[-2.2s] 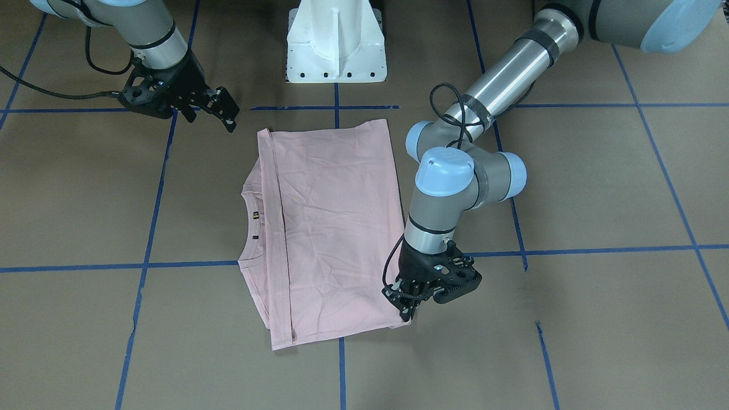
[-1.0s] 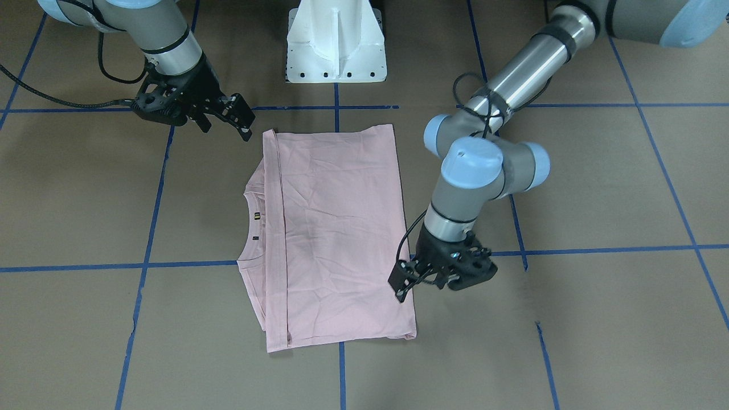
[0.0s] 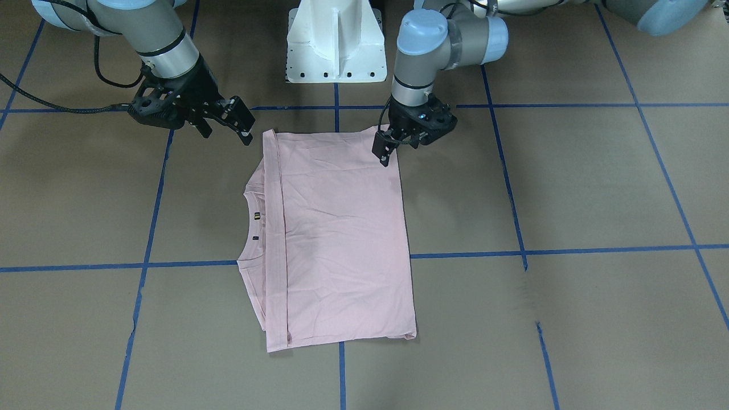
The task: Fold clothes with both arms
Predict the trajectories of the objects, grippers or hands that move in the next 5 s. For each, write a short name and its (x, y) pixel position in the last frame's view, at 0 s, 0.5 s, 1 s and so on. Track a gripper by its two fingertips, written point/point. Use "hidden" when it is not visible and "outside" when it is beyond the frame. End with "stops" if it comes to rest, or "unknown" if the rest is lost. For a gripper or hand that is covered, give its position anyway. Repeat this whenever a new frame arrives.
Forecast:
robot's left gripper: (412, 149)/(384, 165) (404, 134)/(378, 151) (401, 125)/(376, 142) (399, 119)/(375, 135) (398, 118)/(374, 134) (399, 122)/(376, 137) (399, 125)/(377, 140) (395, 129)/(379, 140) (385, 133)/(385, 133) (382, 127)/(382, 127) (382, 126)/(382, 127)
robot's right gripper: (249, 143)/(212, 136) (249, 142)/(211, 136) (248, 143)/(210, 137) (247, 143)/(209, 136) (246, 143)/(209, 137) (246, 144)/(208, 137) (246, 144)/(208, 137) (245, 144)/(208, 137) (245, 143)/(208, 137) (252, 146)/(216, 137) (280, 152)/(249, 138)

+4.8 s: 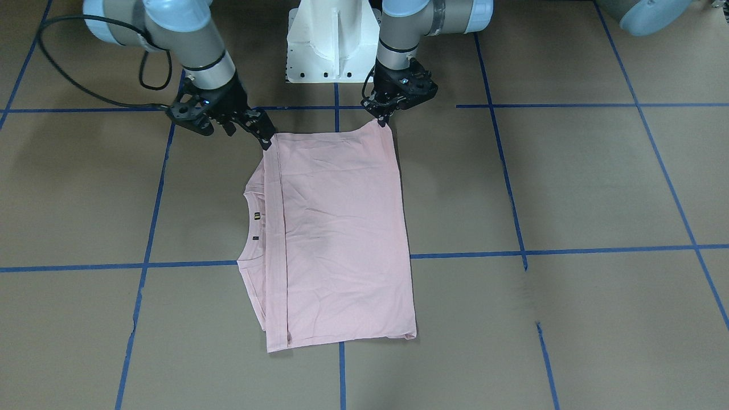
pink t-shirt: (330, 238) (330, 238) (330, 238) (330, 238) (330, 237) (330, 236) (329, 235) (326, 233) (328, 231) (331, 210) (334, 184)
robot's left gripper: (382, 126)/(382, 126) (382, 127)/(382, 127) (382, 126)/(381, 127) (382, 126)/(381, 126) (381, 126)/(381, 126) (381, 125)/(381, 125) (381, 125)/(381, 125) (381, 125)/(381, 126) (384, 124)/(383, 124) (389, 102)/(389, 102) (388, 75)/(387, 75)
robot's right gripper: (268, 148)/(235, 135) (289, 158)/(259, 142) (291, 160)/(262, 142) (294, 155)/(265, 137) (295, 152)/(267, 135) (293, 152)/(267, 136) (289, 150)/(274, 141) (285, 146)/(283, 145) (290, 145)/(288, 144) (296, 118)/(294, 117) (301, 98)/(299, 97)

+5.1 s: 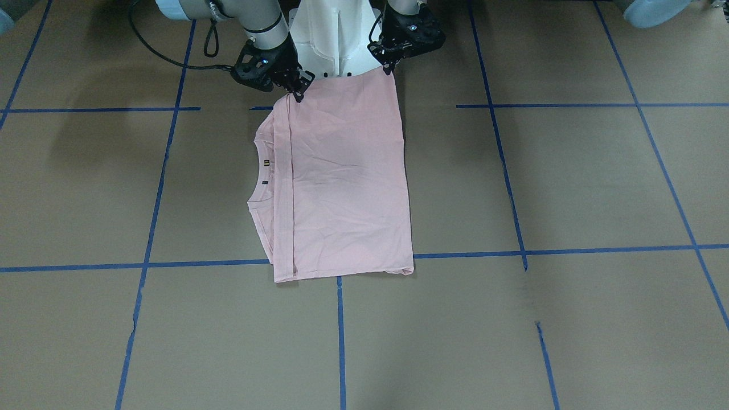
pink t-shirt: (335, 180) (334, 194) (332, 209) (330, 220) (327, 230) stops
robot's left gripper: (387, 75)/(387, 75) (388, 107)/(387, 107) (384, 140)/(383, 140) (385, 201)/(385, 201) (426, 257)/(412, 265) (448, 253)/(414, 270) (528, 236)/(487, 242) (689, 220)/(637, 218) outside/(719, 173) outside/(717, 172) outside/(721, 167)
robot's right gripper: (301, 100)/(299, 99) (290, 142)/(288, 142) (289, 170)/(287, 170) (292, 220)/(290, 219) (297, 291)/(280, 279) (276, 326)/(240, 304) (144, 342)/(94, 328) outside outside outside outside

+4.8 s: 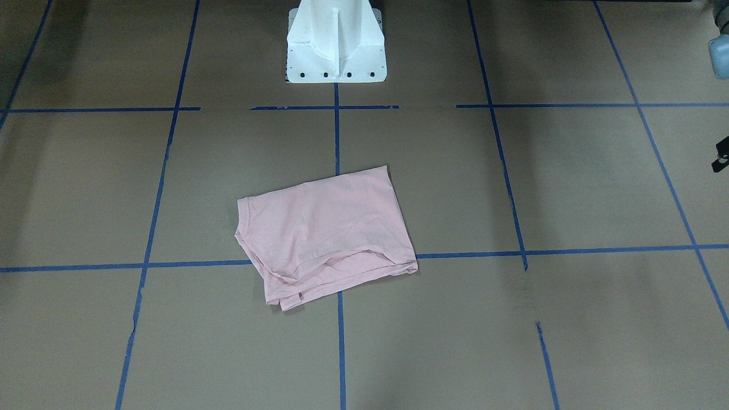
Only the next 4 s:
robot's left gripper: outside/(717, 170) outside outside outside outside stops

